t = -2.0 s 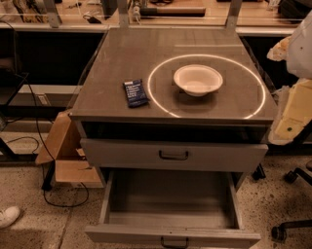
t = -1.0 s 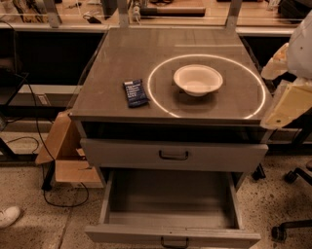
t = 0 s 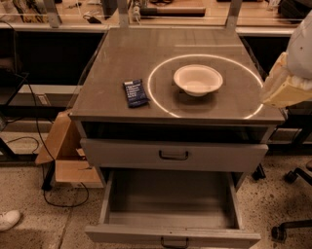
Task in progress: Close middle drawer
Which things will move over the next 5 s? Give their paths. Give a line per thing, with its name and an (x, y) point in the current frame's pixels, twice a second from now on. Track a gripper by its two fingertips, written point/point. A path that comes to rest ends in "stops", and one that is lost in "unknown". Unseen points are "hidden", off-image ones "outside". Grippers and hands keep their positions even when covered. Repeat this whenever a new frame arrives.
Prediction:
robot gripper: (264, 103)/(262, 96) (261, 133)/(261, 126) (260, 171)/(260, 164) (261, 175)/(261, 168) (251, 206)/(251, 199) (239, 239)/(240, 233) (234, 247)/(236, 247) (233, 247)/(234, 247) (227, 247)/(229, 247) (222, 247)/(223, 247) (217, 247)/(218, 247)

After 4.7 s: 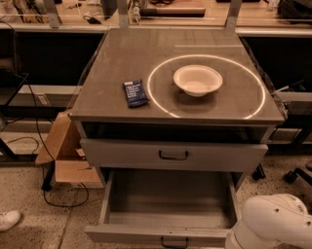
gray drawer with black handle: (172, 209) (172, 209) (172, 209) (172, 208) (172, 207) (172, 205) (172, 205) (172, 205) (172, 205) (172, 202) (172, 200)
robot gripper: (220, 247)/(221, 247) (215, 247)/(216, 247) (210, 247)/(211, 247) (206, 247)/(208, 247) (205, 245)/(206, 242) (204, 244)/(204, 238) (211, 246)/(212, 243) (216, 247)/(217, 247) (210, 247)/(211, 243) (207, 243)/(208, 237) (201, 235)/(200, 229)

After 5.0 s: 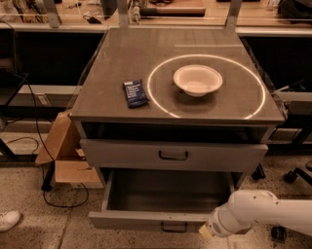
gray drawer with black handle: (172, 200) (172, 197) (172, 195) (172, 195) (172, 195) (172, 195) (172, 195) (172, 195) (172, 194) (172, 192) (172, 190)
robot gripper: (201, 235)/(200, 229) (198, 228)/(196, 222) (195, 222)/(193, 216) (203, 232)/(202, 226) (203, 231)/(201, 225) (197, 225)/(196, 219) (190, 221)/(189, 215) (187, 220)/(185, 214) (193, 222)/(191, 215) (199, 221)/(198, 215) (198, 219)/(196, 212)

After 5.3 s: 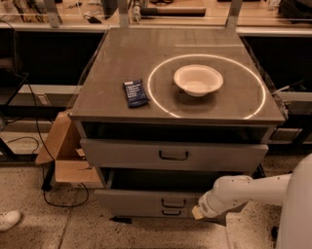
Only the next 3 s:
gray drawer with black handle: (172, 189) (171, 187) (171, 185) (171, 182) stops
robot gripper: (195, 216)/(193, 210) (189, 216)/(187, 209) (189, 210)/(187, 204) (189, 203)/(187, 197) (188, 200)/(186, 194) (189, 202)/(187, 195) (196, 207)/(194, 201)

